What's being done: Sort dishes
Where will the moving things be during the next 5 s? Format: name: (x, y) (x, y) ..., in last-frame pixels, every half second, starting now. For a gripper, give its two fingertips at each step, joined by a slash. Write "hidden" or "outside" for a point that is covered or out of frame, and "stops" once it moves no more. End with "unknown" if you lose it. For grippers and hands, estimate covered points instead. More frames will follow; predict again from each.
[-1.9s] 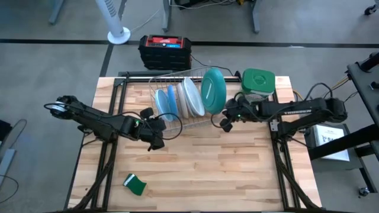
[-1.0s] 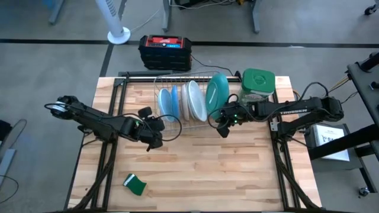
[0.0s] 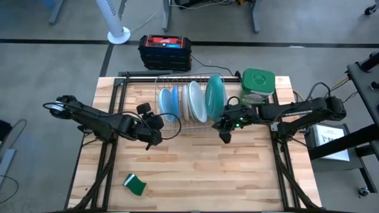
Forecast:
large teal plate: (216, 98) (207, 99) (203, 101) (203, 101) (210, 100) (217, 99) (221, 99) stops
large white plate: (198, 102) (198, 102) (198, 102) (198, 102) (203, 101) (208, 101) stops
robot's left gripper: (159, 116)/(161, 121) (158, 108)/(160, 112) (157, 108)/(159, 112) (157, 108)/(159, 112) (156, 108)/(158, 112) (156, 108)/(158, 112) (156, 109)/(158, 113) (156, 108)/(158, 113) (160, 111)/(161, 116) (190, 132)/(189, 138) (182, 119)/(183, 124)
robot's right gripper: (212, 126)/(212, 126) (209, 101)/(209, 101) (191, 90)/(191, 90) (188, 92)/(188, 92) (195, 91)/(195, 91) (208, 91)/(208, 91) (213, 92)/(213, 92) (214, 88)/(214, 88) (218, 86)/(218, 86) (209, 112)/(209, 112) (218, 109)/(218, 109)

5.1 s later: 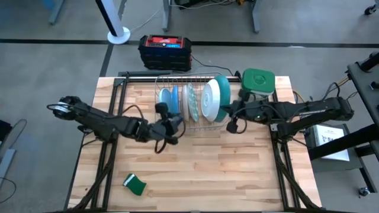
robot's left gripper: (181, 114)/(183, 119) (186, 98)/(188, 102) (189, 94)/(191, 99) (194, 90)/(196, 95) (194, 91)/(196, 95) (199, 93)/(200, 98) (200, 93)/(201, 98) (195, 91)/(196, 96) (206, 121)/(205, 126) (170, 125)/(171, 131) (159, 122)/(160, 127)
robot's right gripper: (220, 107)/(220, 107) (223, 108)/(223, 108) (222, 109)/(222, 109) (223, 109)/(223, 109) (223, 109)/(223, 109) (223, 109)/(223, 109) (223, 109)/(223, 109) (223, 109)/(223, 109) (205, 118)/(205, 118) (216, 115)/(216, 115) (223, 119)/(223, 119)

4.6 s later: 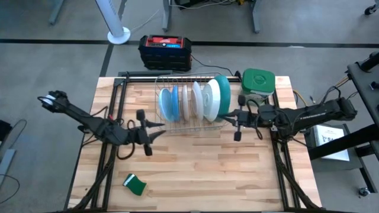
robot's left gripper: (166, 125)/(167, 130) (159, 122)/(160, 127) (164, 112)/(166, 117) (187, 95)/(189, 99) (184, 89)/(186, 93) (189, 90)/(191, 94) (194, 88)/(196, 93) (198, 91)/(199, 95) (192, 95)/(193, 100) (186, 115)/(186, 121) (165, 114)/(166, 119)
robot's right gripper: (218, 116)/(218, 116) (224, 119)/(224, 119) (224, 115)/(224, 115) (224, 116)/(224, 116) (224, 117)/(224, 117) (224, 117)/(224, 117) (224, 117)/(224, 117) (224, 117)/(224, 117) (224, 117)/(224, 117) (224, 117)/(224, 117) (229, 114)/(229, 114)

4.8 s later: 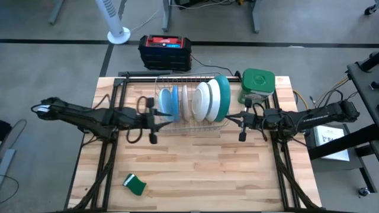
robot's left gripper: (173, 116)/(174, 122) (157, 110)/(158, 115) (153, 109)/(155, 114) (153, 110)/(155, 115) (151, 110)/(153, 115) (144, 104)/(146, 108) (142, 101)/(145, 105) (142, 101)/(145, 105) (142, 101)/(145, 105) (142, 102)/(145, 106) (150, 116)/(151, 120)
robot's right gripper: (225, 116)/(225, 116) (233, 114)/(233, 114) (233, 113)/(233, 113) (232, 111)/(232, 111) (232, 111)/(232, 111) (232, 111)/(232, 111) (228, 105)/(228, 105) (218, 102)/(218, 102) (210, 103)/(210, 103) (210, 100)/(210, 100) (215, 112)/(215, 112)

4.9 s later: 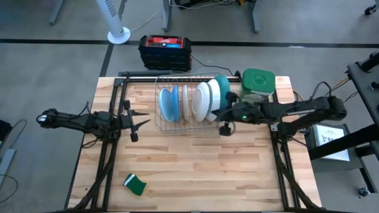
robot's left gripper: (150, 115)/(151, 119) (150, 115)/(151, 120) (150, 114)/(151, 119) (147, 105)/(149, 109) (121, 88)/(125, 89) (112, 83)/(117, 83) (111, 82)/(115, 82) (112, 83)/(116, 83) (113, 84)/(117, 84) stops
robot's right gripper: (211, 111)/(211, 111) (230, 116)/(230, 116) (240, 120)/(240, 120) (241, 128)/(241, 128) stops

